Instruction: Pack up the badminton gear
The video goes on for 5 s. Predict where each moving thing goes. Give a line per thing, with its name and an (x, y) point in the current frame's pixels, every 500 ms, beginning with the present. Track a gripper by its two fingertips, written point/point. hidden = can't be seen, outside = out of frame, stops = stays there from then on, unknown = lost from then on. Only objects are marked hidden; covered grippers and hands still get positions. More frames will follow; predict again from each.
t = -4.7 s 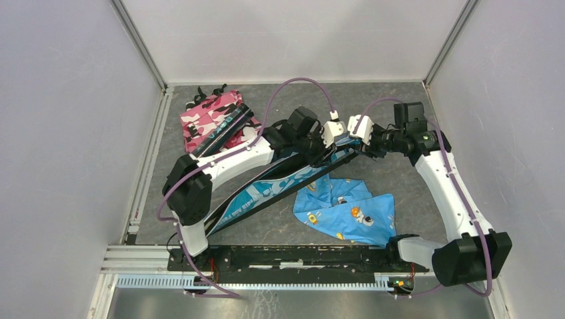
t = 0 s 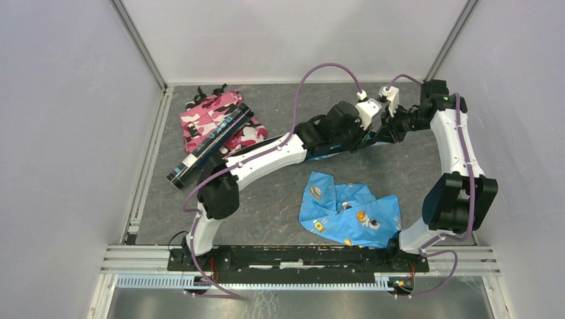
robot's left gripper: (357, 136)/(364, 142) (356, 130)/(366, 138) (358, 131)/(364, 134) (360, 132)/(363, 134) (359, 133)/(361, 134) (357, 134)/(358, 135) (342, 128)/(342, 128) (359, 129)/(363, 132) (363, 141)/(368, 143) stops

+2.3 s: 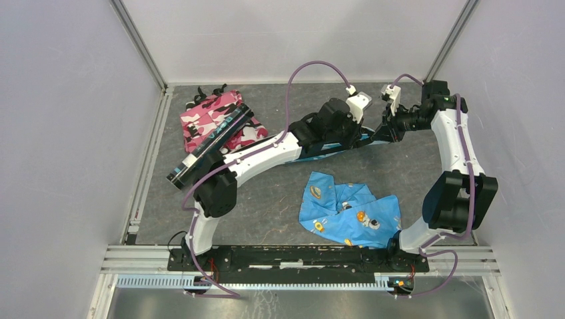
robot's left gripper: (358, 134)/(359, 135) (348, 132)/(348, 132) (351, 129)/(353, 131) (365, 140)/(371, 143) (360, 136)/(365, 138) (361, 137)/(367, 140) (363, 138)/(367, 139) (365, 139)/(365, 139) (366, 141)/(366, 141) (349, 138)/(349, 138) (353, 140)/(357, 143)
robot's right gripper: (373, 137)/(374, 135) (377, 137)/(378, 135) (380, 139)/(381, 137) (376, 141)/(377, 139) (373, 142)/(374, 140) (372, 144)/(373, 142) (372, 144)/(373, 142) (373, 144)/(374, 143) (376, 146)/(377, 145) (380, 145)/(382, 143) (381, 144)/(383, 143)

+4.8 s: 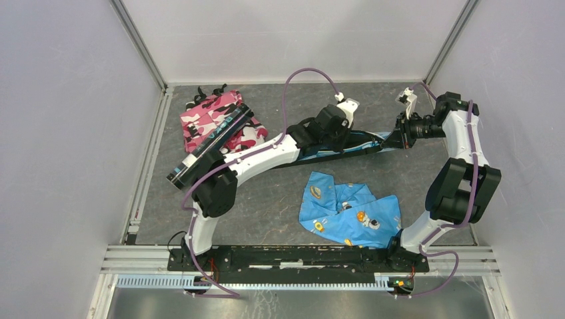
robot's left gripper: (347, 143)/(347, 143) (369, 134)/(377, 138) (368, 141)/(377, 146) (367, 139)/(375, 143) (372, 139)/(372, 140) (372, 141)/(373, 141) (372, 141)/(376, 144) (371, 142)/(375, 145) (372, 143)/(372, 143) (374, 145)/(374, 145) (374, 145)/(376, 147)

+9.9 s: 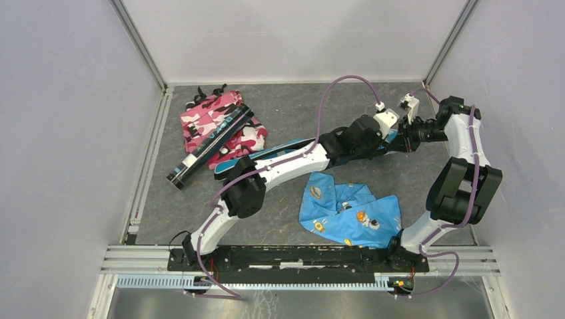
robot's left gripper: (376, 144)/(376, 144) (374, 145)/(374, 145) (372, 145)/(372, 145) (371, 144)/(371, 144) (369, 143)/(369, 143) (368, 142)/(368, 142) (368, 144)/(368, 144) (367, 144)/(367, 144) (368, 144)/(368, 144) (367, 143)/(367, 143) (361, 140)/(361, 140)

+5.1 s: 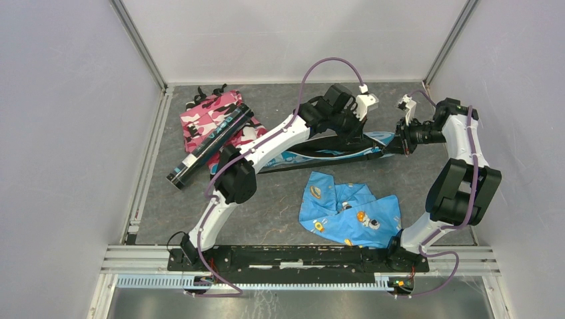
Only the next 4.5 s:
robot's left gripper: (361, 140)/(362, 141) (367, 146)/(374, 152) (370, 143)/(377, 148) (374, 145)/(377, 148) (376, 147)/(376, 147) (375, 148)/(375, 148) (372, 148)/(372, 148) (363, 148)/(363, 148) (357, 146)/(360, 149) (371, 146)/(381, 154)

